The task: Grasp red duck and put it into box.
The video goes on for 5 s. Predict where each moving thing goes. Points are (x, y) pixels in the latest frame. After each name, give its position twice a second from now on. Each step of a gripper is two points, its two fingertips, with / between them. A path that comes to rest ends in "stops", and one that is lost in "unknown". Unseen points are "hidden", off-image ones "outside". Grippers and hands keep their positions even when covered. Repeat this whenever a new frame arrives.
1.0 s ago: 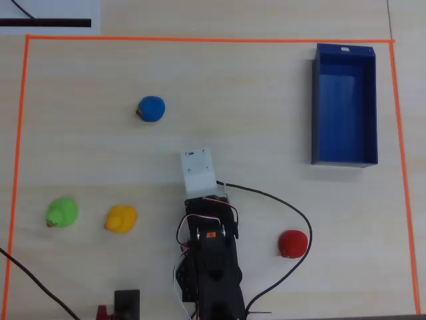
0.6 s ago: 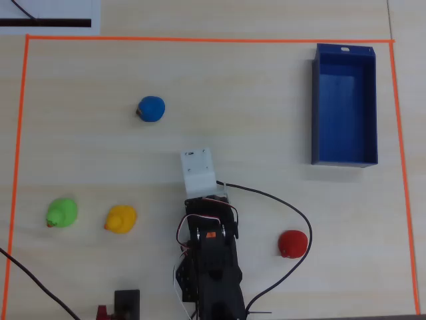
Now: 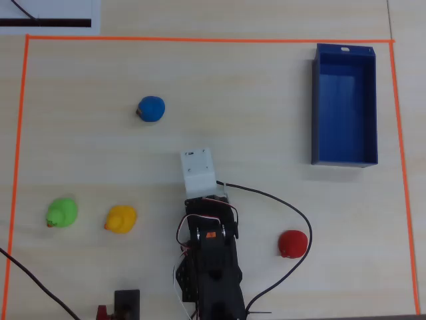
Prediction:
gripper: (206, 200)/(206, 200) (206, 200)/(206, 200) (206, 200)/(206, 200) (206, 200)/(206, 200) (206, 200)/(206, 200) (208, 200)/(205, 200) (229, 153)/(229, 153) (338, 165)/(333, 162) (335, 274)/(325, 239) (320, 281)/(309, 240) (285, 270)/(277, 237)

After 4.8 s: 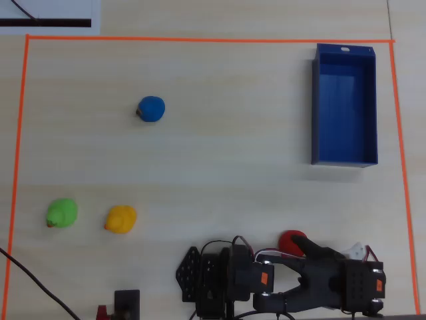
red duck: (293, 244) (293, 244) (293, 244) (294, 244) hidden hidden hidden hidden hidden (339, 123) hidden
gripper: (296, 276)/(289, 241) (291, 269)/(279, 235) (289, 266)/(279, 242) (289, 263)/(281, 244) (296, 256)/(287, 239) (297, 254)/(294, 249) (343, 219)/(341, 214) (353, 148)/(351, 144) (340, 134)/(337, 131) (352, 133)/(338, 114) (371, 116)/(369, 108)

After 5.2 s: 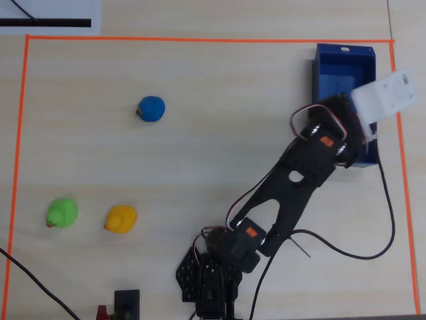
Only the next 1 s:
gripper: (337, 111)/(337, 111) (220, 188)/(220, 188) (210, 198)/(210, 198)

